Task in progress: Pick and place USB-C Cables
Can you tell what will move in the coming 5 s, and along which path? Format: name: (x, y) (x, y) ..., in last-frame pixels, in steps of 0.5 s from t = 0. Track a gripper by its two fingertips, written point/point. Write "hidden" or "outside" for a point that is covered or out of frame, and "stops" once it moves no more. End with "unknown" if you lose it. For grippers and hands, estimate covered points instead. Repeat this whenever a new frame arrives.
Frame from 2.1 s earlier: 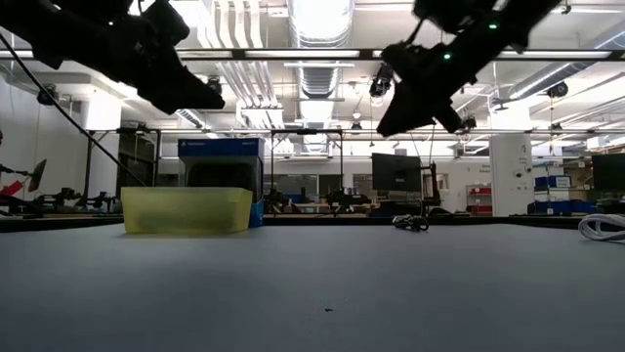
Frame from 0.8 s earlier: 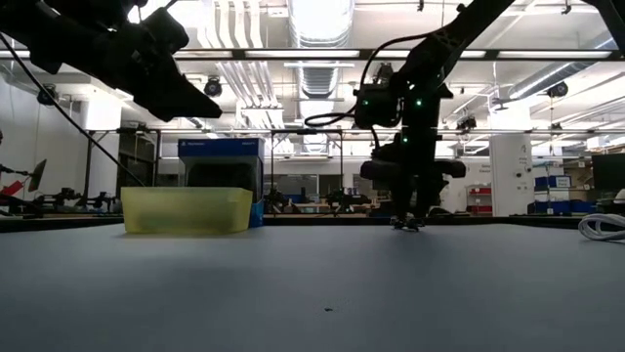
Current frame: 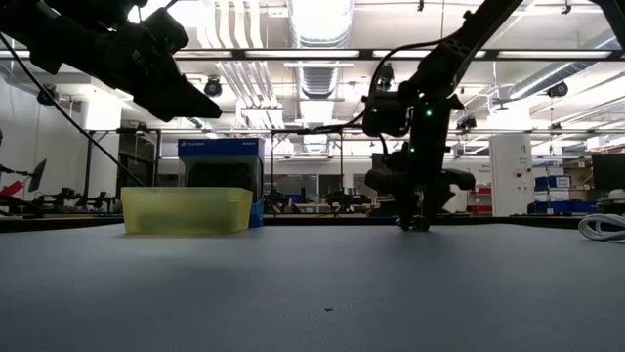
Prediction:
black coiled cable: (413, 223) (406, 222) (387, 182) (341, 116) (312, 61) (309, 63) (305, 66) (304, 68) (304, 69) (303, 79) (288, 101)
robot's left gripper: (217, 107)/(215, 104) (217, 107)/(215, 104) (217, 106)/(216, 101) (224, 86)/(223, 79) (226, 39)/(222, 29) (272, 44)/(270, 34) (295, 65)/(295, 42) (303, 62)/(304, 46) (303, 56)/(303, 53) (304, 64)/(304, 61) (297, 86)/(297, 84)
robot's right gripper: (406, 235)/(422, 233) (407, 235)/(408, 235) (384, 190)/(385, 190) (332, 122)/(333, 124) (305, 69)/(306, 71) (293, 72)/(294, 74) (292, 75)/(293, 76) (292, 80)/(292, 81) (291, 78)/(293, 84) (297, 83)/(301, 95) (342, 104)/(342, 114)

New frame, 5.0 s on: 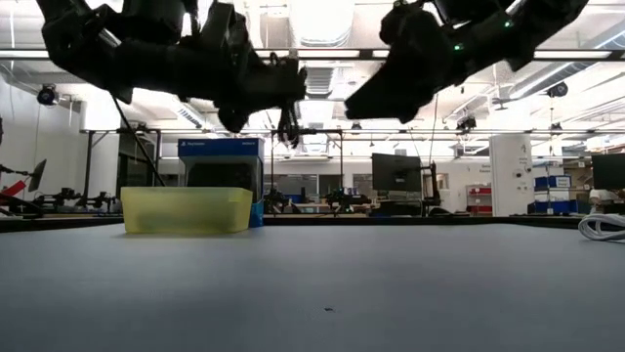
black coiled cable: (288, 101) (224, 133) (195, 128) (174, 145) (173, 167) (174, 180) (175, 193) (175, 205) (174, 213) stops
robot's left gripper: (297, 86)/(297, 84) (244, 130)/(245, 129) (212, 133)/(212, 133) (178, 159)/(177, 159) (188, 175)/(186, 174) (202, 183)/(201, 183) (209, 192)/(207, 192) (197, 201)/(195, 202) (194, 204)/(191, 205) (196, 202)/(193, 205) (198, 166)/(197, 167)
robot's right gripper: (342, 104)/(342, 114) (369, 93)/(367, 103) (369, 98)/(367, 106) stops

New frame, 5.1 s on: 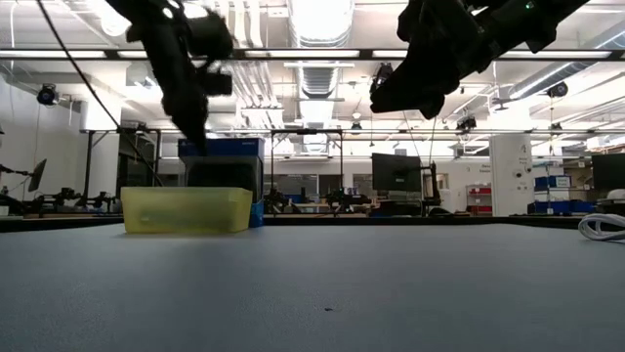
white coiled cable: (615, 228) (615, 228) (615, 228) (615, 228) (615, 228) (614, 228) (579, 214) (494, 181) (410, 147) (363, 125) (326, 104)
robot's left gripper: (205, 155)/(204, 155) (238, 103)/(239, 100) (237, 111)/(238, 106) (235, 114)/(236, 110) (234, 116)/(235, 112) (234, 116)/(235, 112) (234, 115)/(235, 111) (235, 114)/(236, 110) (239, 104)/(240, 99) (245, 70)/(244, 62) (244, 71)/(242, 62)
robot's right gripper: (369, 100)/(369, 108) (369, 96)/(369, 105) (394, 115)/(395, 124) (543, 175)/(550, 177) (622, 190)/outside outside outside outside (413, 155)/(414, 157) (299, 96)/(300, 98) (275, 64)/(276, 67)

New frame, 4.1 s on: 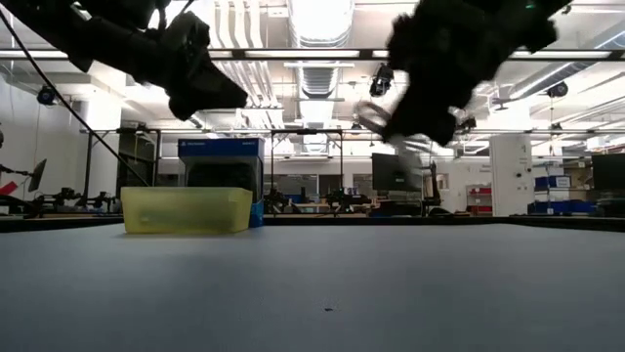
white coiled cable: (393, 141) (356, 121) (319, 100) (282, 80) (282, 81) (281, 81) (280, 81) (278, 85) (272, 97) (245, 110) (213, 121)
robot's left gripper: (241, 98)/(242, 93) (245, 66)/(243, 58) (246, 77)/(244, 68) (272, 89)/(269, 73) (284, 102)/(284, 85) (286, 100)/(286, 96) (286, 100)/(286, 97) (283, 105)/(283, 101) (278, 118)/(278, 115) (232, 136)/(232, 134) (198, 137)/(197, 137)
robot's right gripper: (381, 137)/(381, 139) (286, 83)/(287, 86) (275, 66)/(276, 69) (273, 67)/(274, 69) (273, 66)/(274, 68) (273, 66)/(274, 70) (273, 57)/(276, 71) (286, 51)/(288, 66) (328, 61)/(331, 74) (347, 85)/(351, 96) (347, 88)/(350, 98)

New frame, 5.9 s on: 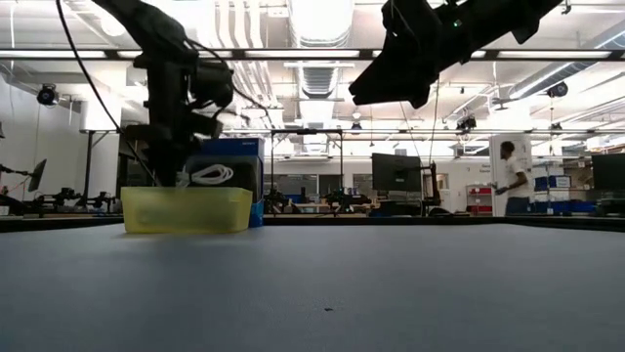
white coiled cable: (192, 177) (194, 191) (195, 192) (194, 192) (193, 199) (191, 198) (192, 201) (191, 207) stops
robot's left gripper: (176, 187)/(174, 188) (175, 198)/(174, 199) (176, 201)/(174, 201) (175, 202)/(173, 203) (177, 200)/(172, 201) (181, 174)/(177, 175) (190, 149)/(189, 149) (213, 135)/(213, 133) (221, 95)/(218, 89) (192, 66)/(185, 58) (168, 42)/(160, 32)
robot's right gripper: (348, 92)/(351, 101) (348, 92)/(351, 101) (348, 93)/(352, 102) (348, 93)/(352, 102) (348, 93)/(352, 102) (348, 93)/(352, 102) (349, 95)/(352, 104) (358, 112)/(361, 120) (361, 110)/(363, 117) (365, 106)/(365, 109) (374, 84)/(374, 86)

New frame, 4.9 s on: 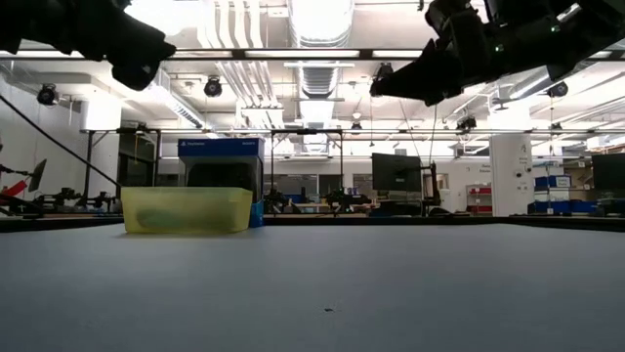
robot's left gripper: (171, 46)/(163, 36) (155, 42)/(146, 32) (140, 32)/(130, 22) (130, 41)/(120, 32) (129, 54)/(119, 45) (131, 55)/(122, 46) (131, 57)/(122, 49) (141, 81)/(132, 74) (146, 93)/(137, 86) (147, 99)/(138, 93) (147, 106)/(139, 100)
robot's right gripper: (372, 87)/(372, 89) (389, 66)/(388, 68) (417, 66)/(416, 68) (440, 66)/(439, 68) (450, 63)/(449, 65) (467, 63)/(465, 65) (486, 70)/(484, 71) (485, 99)/(483, 100) (484, 112)/(483, 115) stops

